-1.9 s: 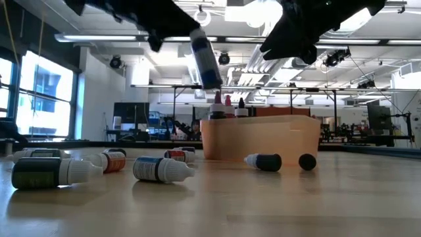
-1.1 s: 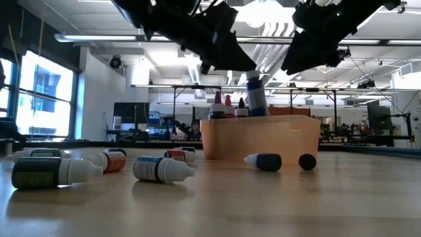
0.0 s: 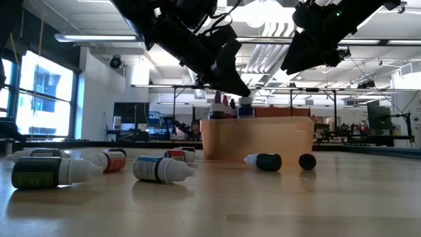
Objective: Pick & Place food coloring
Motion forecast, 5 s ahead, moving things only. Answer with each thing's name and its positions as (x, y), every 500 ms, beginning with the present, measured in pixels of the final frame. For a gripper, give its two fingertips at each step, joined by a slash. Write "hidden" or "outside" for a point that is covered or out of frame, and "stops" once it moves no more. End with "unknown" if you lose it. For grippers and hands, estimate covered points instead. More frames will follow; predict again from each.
large blue-tipped food coloring bottle: (246, 124) (246, 126) (250, 128) (253, 130) hidden hidden hidden hidden hidden hidden hidden
robot's left gripper: (247, 95)/(249, 94) (247, 99)/(248, 99) (246, 101)/(248, 101) (245, 91)/(250, 88) (224, 39)/(226, 35) (160, 2)/outside (142, 26)/(141, 20) (138, 37)/(138, 31) (137, 39)/(136, 34) stops
robot's right gripper: (281, 70)/(285, 73) (281, 70)/(285, 73) (275, 84)/(278, 88) (261, 85)/(264, 89) (270, 95)/(274, 99) (260, 99)/(263, 103) (282, 107)/(282, 108) (292, 141)/(293, 139) (298, 151)/(299, 149) (300, 153)/(299, 151) (295, 139)/(295, 139)

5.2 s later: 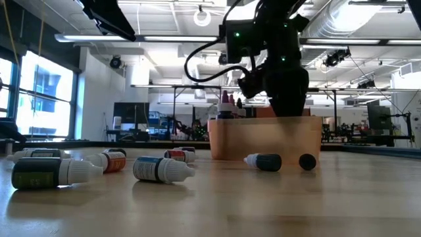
large blue-tipped food coloring bottle: hidden hidden hidden hidden hidden (272, 115) (269, 94) (273, 88) (268, 89) (262, 89) (259, 101)
robot's right gripper: (293, 139)/(293, 139) (278, 139)/(281, 139) (283, 154)/(287, 153) (279, 155)/(283, 153) (295, 154)/(297, 153) (295, 110)/(297, 113) (279, 90)/(284, 95) (286, 80)/(292, 88) (268, 71)/(277, 81) (260, 67)/(270, 77) (255, 79)/(266, 86)

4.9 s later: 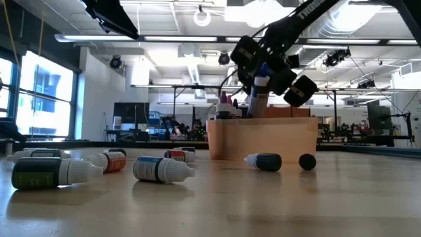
large blue-tipped food coloring bottle: (259, 97) (258, 117) (256, 121) (250, 130) stops
robot's left gripper: (139, 37)/(138, 33) (139, 37)/(138, 33) (139, 37)/(138, 33) (139, 37)/(138, 33) (140, 36)/(139, 32) (113, 27)/(111, 21) (106, 54)/(102, 44) (106, 87)/(102, 77) (118, 104)/(109, 99) (134, 100)/(127, 94) (136, 98)/(130, 92)
robot's right gripper: (255, 75)/(266, 83) (254, 96)/(265, 104) (254, 98)/(266, 108) (252, 98)/(268, 109) (259, 60)/(268, 71) (282, 26)/(284, 34) outside/(256, 15) (269, 33)/(265, 42) (257, 40)/(255, 44) (278, 22)/(270, 30) (273, 35)/(267, 40)

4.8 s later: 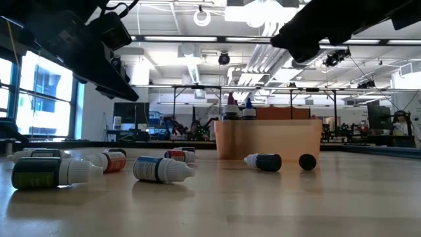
small dark food coloring bottle: (307, 162) (307, 162) (307, 162) (307, 162) (306, 162) (301, 156) (295, 148) hidden hidden hidden hidden
small navy bottle with white cap: (263, 162) (263, 162) (263, 162) (263, 162) (263, 162) (263, 162) (263, 162) (263, 162) (263, 162) (268, 162) (279, 162)
robot's left gripper: (136, 98)/(130, 92) (136, 99)/(130, 92) (139, 95)/(134, 88) (144, 89)/(139, 82) (144, 89)/(139, 82) (144, 90)/(138, 83) (143, 90)/(138, 83) (142, 89)/(136, 82) (142, 90)/(136, 83) (147, 96)/(146, 90) (138, 107)/(137, 103)
robot's right gripper: (277, 33)/(270, 40) (283, 30)/(273, 38) (305, 65)/(280, 72) (310, 150)/(283, 144) (314, 159)/(286, 153) (313, 176)/(295, 171) (270, 111)/(263, 110) (276, 125)/(273, 122) (259, 108)/(256, 107) (237, 93)/(243, 98) (250, 156)/(255, 157)

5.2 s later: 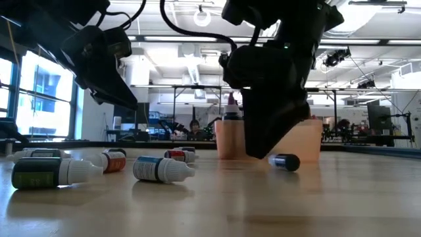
small navy bottle with white cap: (284, 162) (279, 162) (275, 162) (276, 162) (280, 162) (274, 149) (255, 130) hidden hidden hidden hidden
robot's left gripper: (137, 108)/(136, 102) (137, 107)/(136, 102) (137, 107)/(136, 102) (137, 108)/(136, 102) (137, 107)/(137, 102) (137, 107)/(136, 102) (138, 107)/(137, 101) (138, 107)/(137, 101) (141, 101)/(139, 95) (170, 97)/(169, 93) (177, 144)/(176, 143)
robot's right gripper: (251, 156)/(257, 158) (261, 142)/(267, 146) (262, 128)/(254, 129) (277, 136)/(259, 135) (282, 184)/(264, 179) (270, 179)/(262, 176) (223, 80)/(221, 80) (272, 113)/(272, 112) (267, 129)/(268, 125) (257, 76)/(257, 78) (254, 60)/(256, 59)

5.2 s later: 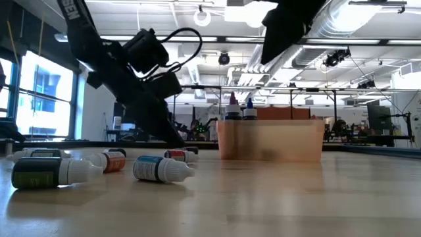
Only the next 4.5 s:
orange plastic bin: (271, 140) (271, 140) (273, 140) (278, 140) stops
small black bottle with white cap: (186, 151) (189, 151) (201, 136) (226, 92) (252, 79) (277, 94) (296, 116) (293, 154) stops
large purple-tipped food coloring bottle: (233, 127) (233, 127) (234, 127) (240, 127) stops
robot's left gripper: (184, 147)/(183, 148) (188, 155)/(188, 156) (191, 153)/(191, 152) (214, 103)/(215, 102) (262, 80)/(264, 79) (289, 97)/(293, 96) (289, 107)/(296, 107) (288, 108)/(296, 108) (272, 96)/(279, 95) (239, 73)/(243, 70)
robot's right gripper: (264, 63)/(266, 61) (278, 71)/(280, 69) (282, 76)/(283, 76) (285, 78)/(286, 77) (320, 65)/(322, 64) (335, 61)/(337, 61) (329, 57)/(331, 59) (317, 47)/(318, 49) (315, 45)/(316, 46) (315, 43)/(315, 45)

